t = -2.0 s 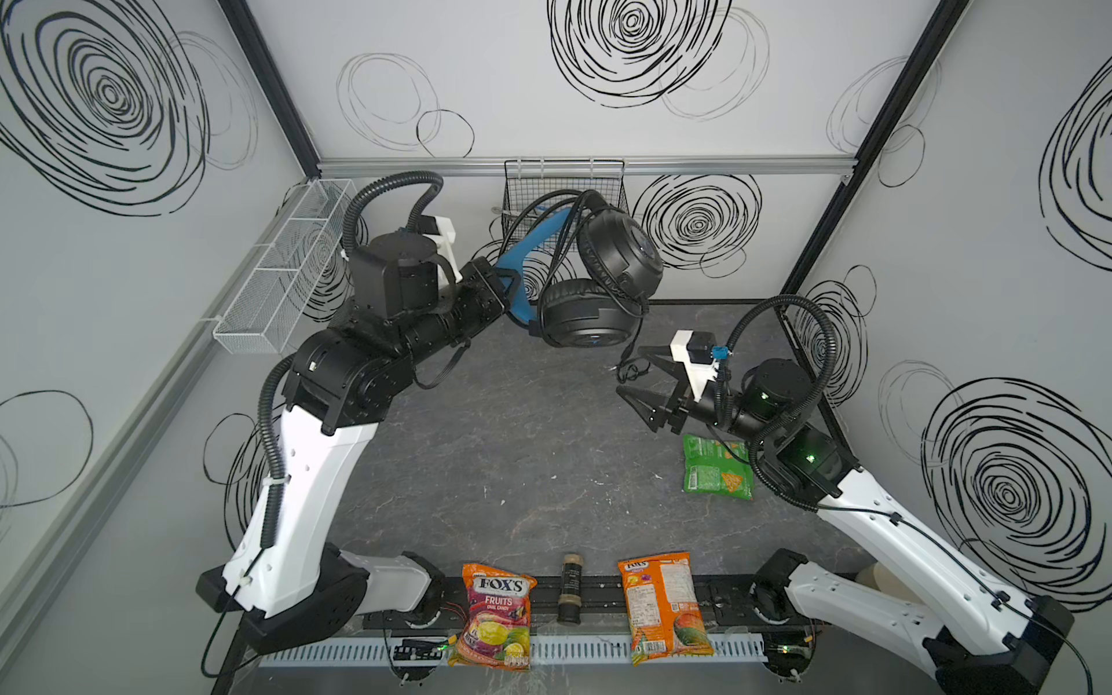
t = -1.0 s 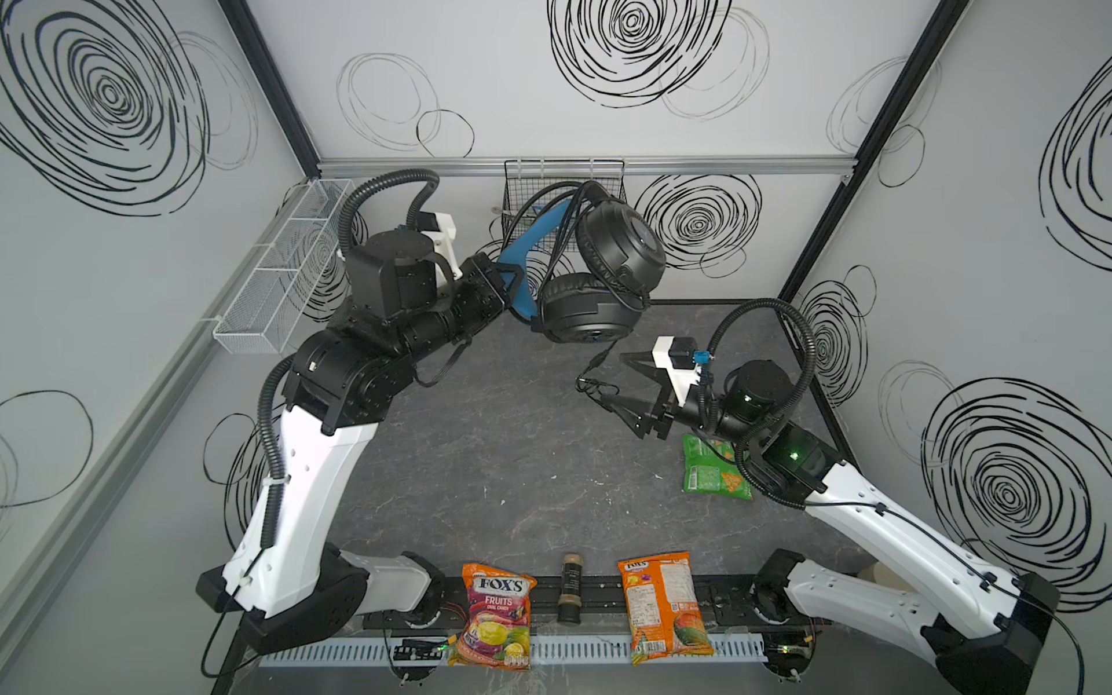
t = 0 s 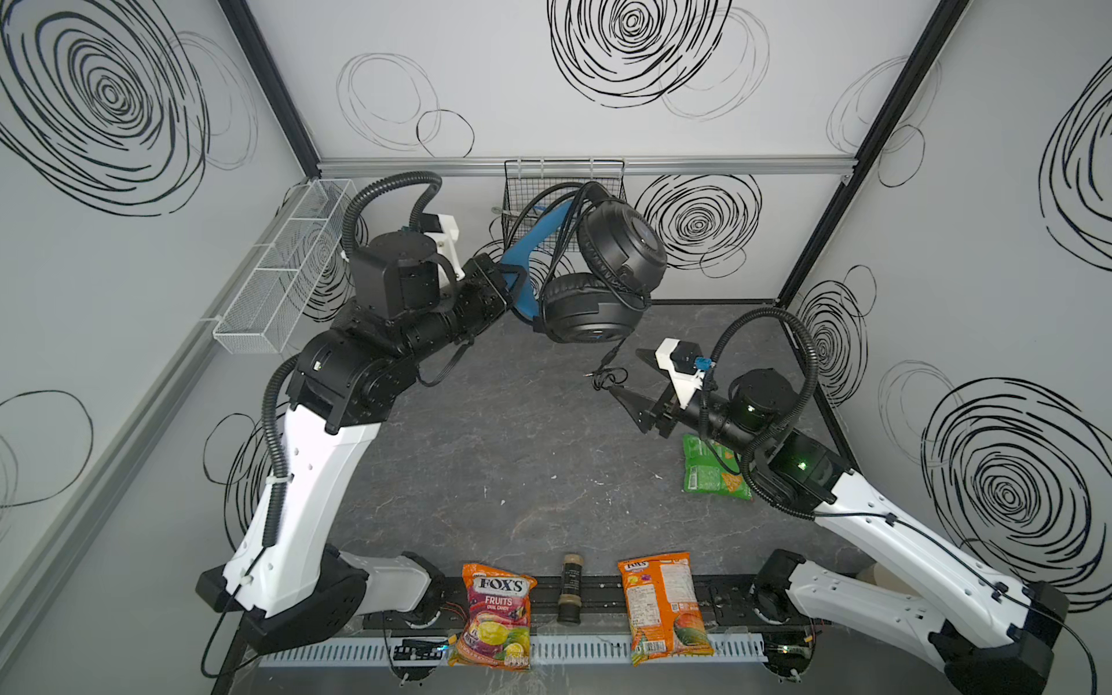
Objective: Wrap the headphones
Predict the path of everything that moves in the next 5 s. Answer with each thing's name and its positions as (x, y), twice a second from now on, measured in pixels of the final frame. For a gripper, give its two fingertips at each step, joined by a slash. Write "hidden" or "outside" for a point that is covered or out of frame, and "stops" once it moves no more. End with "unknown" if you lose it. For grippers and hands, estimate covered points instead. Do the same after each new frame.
black and blue headphones: (589, 266) (588, 266) (587, 266) (589, 262) (582, 261) (576, 277) (569, 294) (570, 325) (576, 366) (582, 384) (592, 387)
robot's left gripper: (522, 275)/(525, 273) (521, 275)/(523, 272) (523, 277)/(526, 275) (525, 275)/(528, 273) (526, 278)/(527, 276) (536, 279)/(537, 276) (515, 291)/(517, 289) (496, 324)/(499, 322) (513, 340)/(517, 340) (528, 351)/(531, 352) (535, 346)/(538, 347)
robot's right gripper: (610, 388)/(635, 354) (599, 393)/(622, 359) (593, 388)/(612, 359) (591, 377)/(603, 358) (595, 374)/(596, 373) (570, 395)/(571, 394) (533, 428)/(533, 426) (526, 431)/(527, 429) (533, 432)/(533, 430) (542, 436)/(542, 434) (576, 421)/(575, 418)

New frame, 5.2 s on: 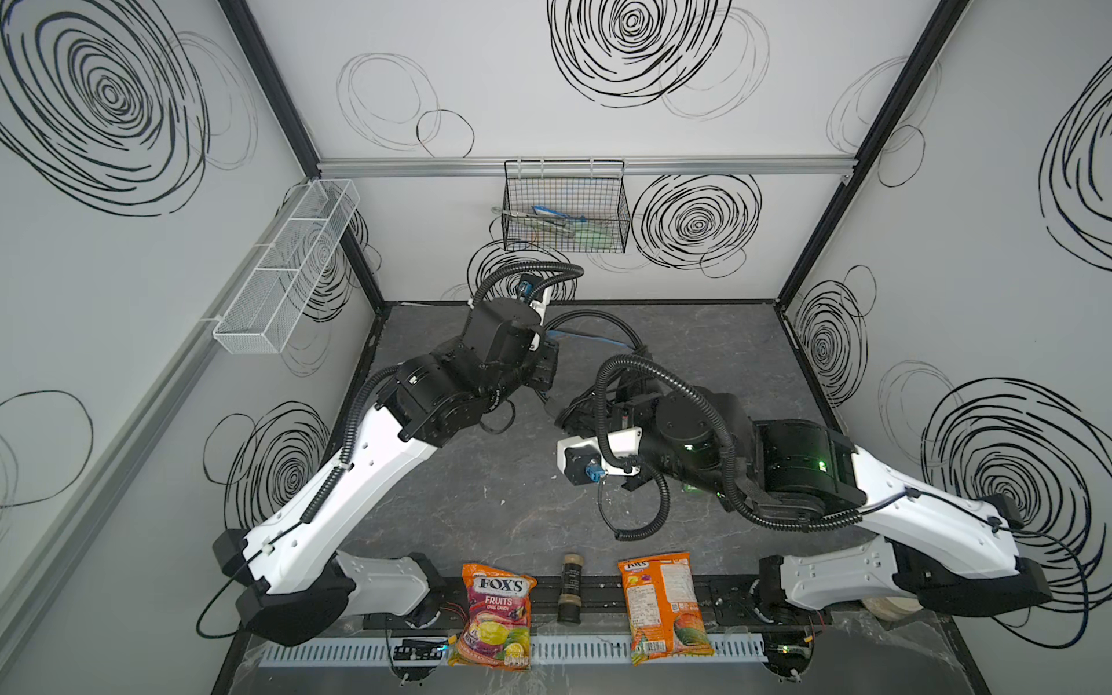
black and blue headphones: (598, 387) (604, 434) (602, 458) (596, 463) (591, 457) (586, 443) (575, 420) (549, 383) (526, 357) (517, 341) (517, 339)
robot's left gripper: (546, 343)/(549, 344) (566, 376)/(569, 378) (568, 384)/(571, 387) (563, 395)/(566, 397) (555, 397)/(559, 399) (549, 388)/(552, 390) (526, 383)/(529, 384) (502, 368)/(505, 367) (476, 357)/(479, 356) (478, 341)/(481, 340) (477, 343)/(484, 340)
robot's right gripper: (585, 419)/(585, 413) (597, 416)/(597, 411) (610, 409)/(613, 395) (606, 422)/(608, 407) (614, 416)/(619, 395) (626, 404)/(640, 372) (630, 374)/(663, 334) (642, 349)/(691, 322) (660, 340)/(708, 321) (672, 329)/(720, 315) (671, 326)/(718, 314)

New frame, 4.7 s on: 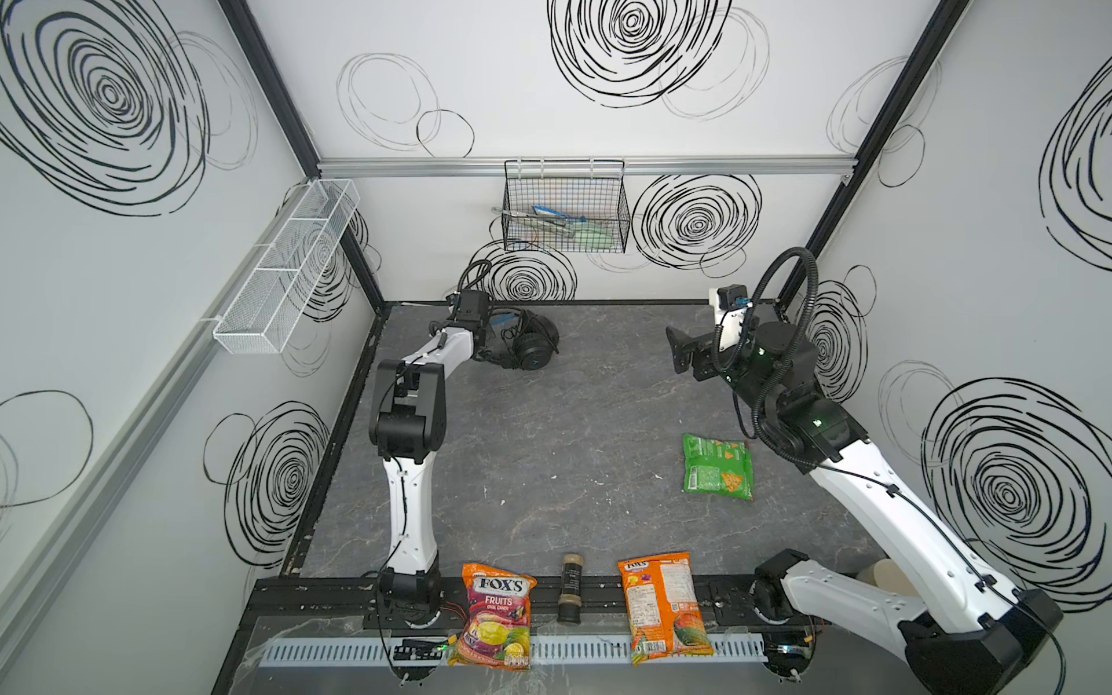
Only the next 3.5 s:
robot's left gripper: (477, 341)/(479, 340) (475, 343)/(490, 336) (452, 342)/(480, 327) (422, 383)/(463, 367) (427, 395)/(470, 387) stops
robot's right gripper: (670, 328)/(718, 315) (674, 319)/(723, 306) (674, 313)/(723, 302) (747, 366)/(787, 390) (741, 390)/(782, 407) (743, 388)/(783, 405) (729, 399)/(770, 409) (727, 394)/(768, 403)

